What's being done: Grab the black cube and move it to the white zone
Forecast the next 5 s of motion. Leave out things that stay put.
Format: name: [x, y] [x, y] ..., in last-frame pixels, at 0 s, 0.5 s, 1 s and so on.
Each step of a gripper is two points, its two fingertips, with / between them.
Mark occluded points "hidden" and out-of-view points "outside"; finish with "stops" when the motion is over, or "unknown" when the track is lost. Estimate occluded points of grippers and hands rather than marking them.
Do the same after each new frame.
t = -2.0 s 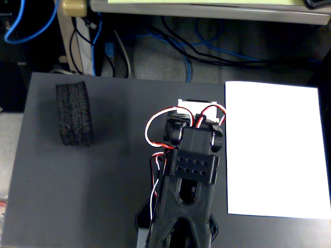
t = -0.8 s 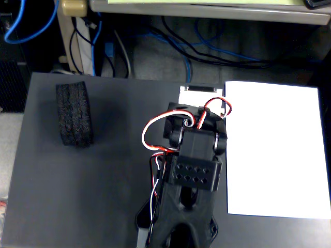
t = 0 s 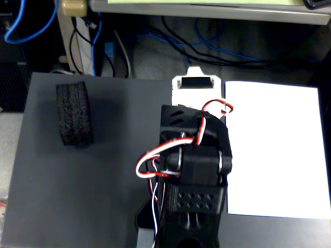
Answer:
black foam block: [74, 114] [74, 114] [74, 114] [74, 114] [74, 114] [74, 114] [74, 114] [74, 114] [74, 114] [81, 113] [84, 111]
white robot gripper: [194, 74]/[194, 67] [198, 59]/[199, 52] [186, 39]/[189, 32] [147, 49]/[151, 41] [113, 64]/[122, 58] [86, 76]/[101, 75] [61, 95]/[99, 88] [60, 131]/[108, 111] [46, 123]/[93, 103] [57, 129]/[102, 109] [68, 127]/[102, 108]

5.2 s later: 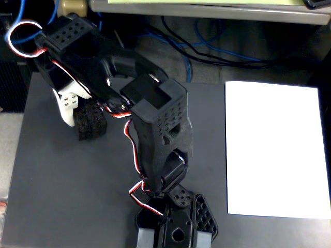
black foam block: [86, 110] [95, 90] [105, 71] [123, 54] [175, 51] [234, 65] [264, 92] [265, 104] [270, 101] [280, 99] [291, 114]
white robot gripper: [72, 126]/[101, 108] [82, 103]/[111, 91] [92, 80]/[121, 74] [111, 62]/[139, 57] [167, 64]/[189, 46] [229, 80]/[238, 55] [263, 107]/[263, 80] [265, 119]/[262, 92] [270, 116]/[266, 89] [280, 116]/[276, 87] [290, 131]/[285, 102]

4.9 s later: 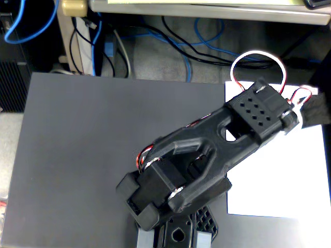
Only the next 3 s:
black foam block: [296, 114] [272, 117] [265, 117] stops
white robot gripper: [294, 130]/[290, 101] [272, 133]/[267, 104] [268, 141]/[259, 103] [242, 138]/[237, 104] [216, 136]/[216, 104] [189, 133]/[194, 104] [191, 143]/[194, 126]

